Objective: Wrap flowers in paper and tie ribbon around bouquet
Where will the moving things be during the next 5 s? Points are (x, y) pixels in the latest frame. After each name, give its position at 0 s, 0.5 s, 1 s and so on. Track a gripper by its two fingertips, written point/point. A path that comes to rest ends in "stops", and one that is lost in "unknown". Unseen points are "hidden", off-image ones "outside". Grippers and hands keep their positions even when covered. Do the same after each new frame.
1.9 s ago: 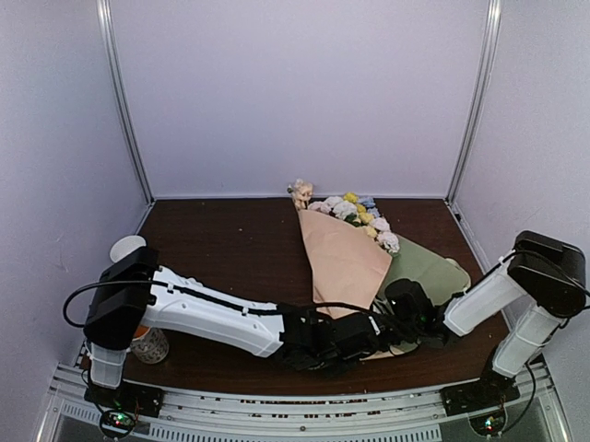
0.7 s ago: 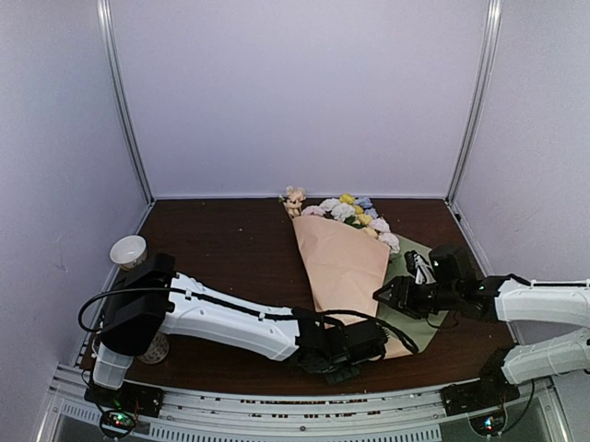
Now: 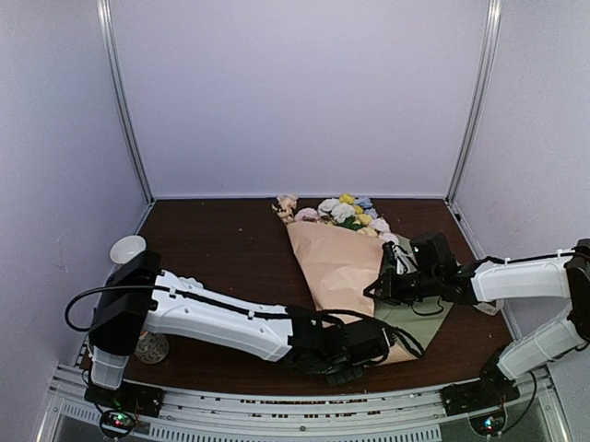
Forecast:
robot's left gripper: (347, 350)/(354, 367) (361, 322)/(363, 327) (364, 350)/(366, 355) (364, 357)/(367, 364) (367, 335)/(372, 347) (348, 345)/(353, 355) (355, 351)/(359, 362) stops
robot's right gripper: (365, 293)/(365, 293) (366, 295)/(366, 295) (366, 295)/(366, 295) (369, 294)/(370, 295) (367, 288)/(367, 288) (365, 289)/(365, 289) (364, 290)/(370, 290) (420, 265)/(440, 271) (453, 290)/(468, 302) (446, 284)/(454, 291) (443, 282)/(447, 286)

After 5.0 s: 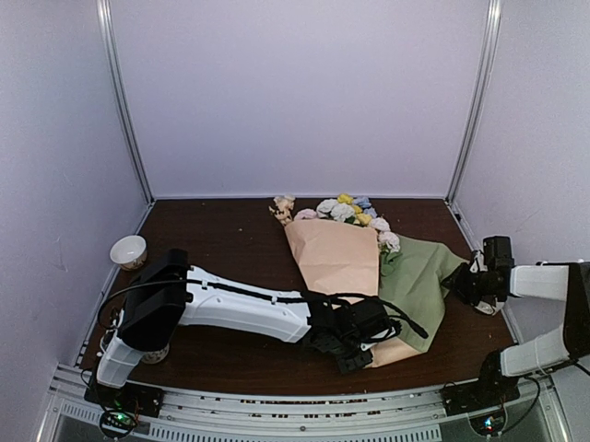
artificial flower bunch: (345, 249) (345, 249) (345, 249) (345, 249) (343, 249) (341, 249) (337, 249) (333, 250) stops
peach and green wrapping paper: (367, 286) (367, 286) (367, 286) (367, 286) (363, 282) (356, 279) (349, 282) (344, 286) (339, 290) stops
robot's left gripper: (358, 352)/(363, 362) (359, 352)/(363, 362) (359, 352)/(364, 362) (359, 352)/(364, 362) (361, 352)/(366, 362) (363, 352)/(367, 362) (363, 352)/(368, 363) (355, 353)/(363, 374) (322, 297)/(334, 316) (305, 295)/(320, 304) (314, 301)/(329, 307)
robot's right gripper: (442, 282)/(450, 290) (442, 300)/(452, 315) (433, 298)/(440, 312) (430, 288)/(436, 301) (427, 288)/(428, 289) (395, 263)/(395, 263) (345, 281)/(346, 281) (340, 302)/(340, 302) (339, 303)/(340, 303) (340, 301)/(340, 301) (329, 283)/(329, 283)

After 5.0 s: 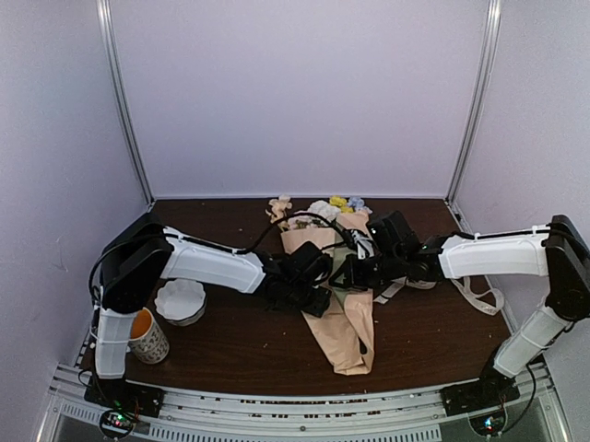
robot's left gripper: (313, 301)/(329, 308) (306, 296)/(326, 303) (305, 266)/(329, 272) (306, 270)/(329, 275) (306, 266)/(324, 275) (308, 265)/(324, 275) (304, 275)/(316, 288) (309, 280)/(317, 298) (308, 272)/(316, 294) (313, 279)/(320, 295) (284, 294)/(292, 305)
robot's right gripper: (330, 283)/(330, 283) (329, 305)/(329, 305) (326, 305)/(329, 306) (313, 301)/(327, 304) (308, 294)/(326, 299) (299, 294)/(324, 299) (298, 295)/(322, 300) (298, 297)/(322, 301) (295, 299)/(318, 303) (299, 297)/(324, 302) (298, 287)/(322, 295)

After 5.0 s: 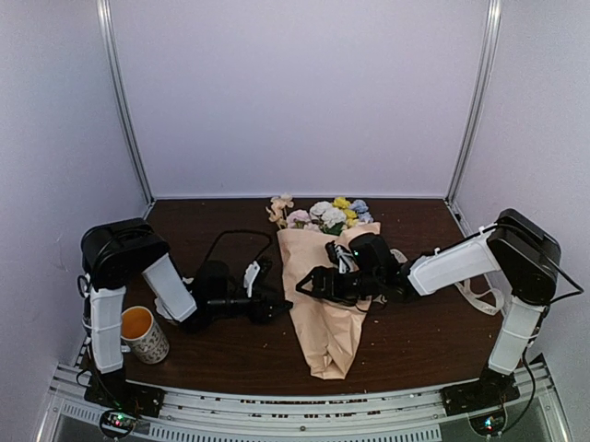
robot's left gripper: (284, 294)/(292, 305) (301, 282)/(312, 299) (309, 313)/(323, 336) (324, 332)/(332, 357) (335, 345)/(344, 365) (338, 368)/(342, 392) (325, 355)/(331, 383) (316, 319)/(338, 336) (326, 321)/(349, 335) (330, 323)/(354, 336) (337, 326)/(349, 333)
robot's right gripper: (298, 287)/(322, 295) (299, 280)/(325, 291) (300, 277)/(326, 291) (300, 278)/(326, 291) (300, 279)/(328, 292) (301, 279)/(329, 292) (301, 280)/(328, 292) (303, 280)/(331, 291) (303, 282)/(332, 292) stops

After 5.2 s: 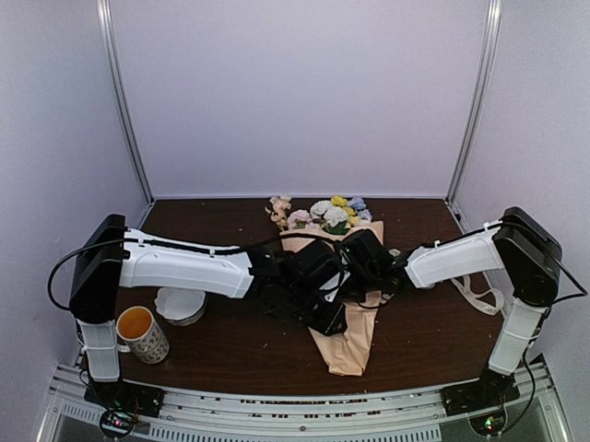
robot's left gripper: (340, 328)/(346, 330) (337, 333)/(341, 335) (352, 337)/(352, 371) (352, 319)/(345, 348) (344, 349)/(344, 349) (332, 356)/(332, 356) (331, 356)/(331, 356) (329, 357)/(329, 357) (330, 352)/(328, 363) (293, 267)/(301, 287) (293, 258)/(311, 267)
robot's right gripper: (306, 286)/(336, 292) (305, 286)/(336, 291) (304, 287)/(335, 291) (303, 287)/(334, 292) (303, 286)/(335, 290) (307, 249)/(342, 248) (343, 187)/(381, 186) (334, 296)/(353, 294) (326, 307)/(344, 305) (322, 306)/(340, 304) (320, 306)/(338, 304)

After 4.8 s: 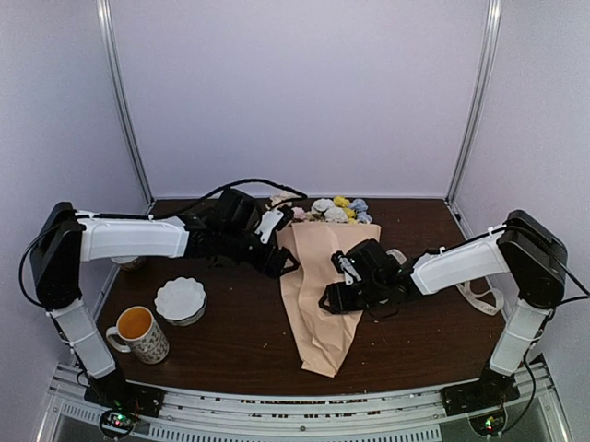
robot's left gripper: (280, 254)/(298, 267) (304, 262)/(307, 263) (293, 281)/(293, 281) (295, 280)/(295, 280) (295, 280)/(295, 280) (299, 286)/(299, 286) stops
robot's right gripper: (320, 305)/(338, 304) (320, 307)/(339, 304) (320, 316)/(338, 308) (296, 355)/(312, 333) (322, 348)/(322, 347) (314, 371)/(315, 370) (309, 399)/(314, 383) (395, 290)/(410, 287) (387, 283)/(401, 278) (385, 283)/(394, 280) (385, 271)/(401, 264)

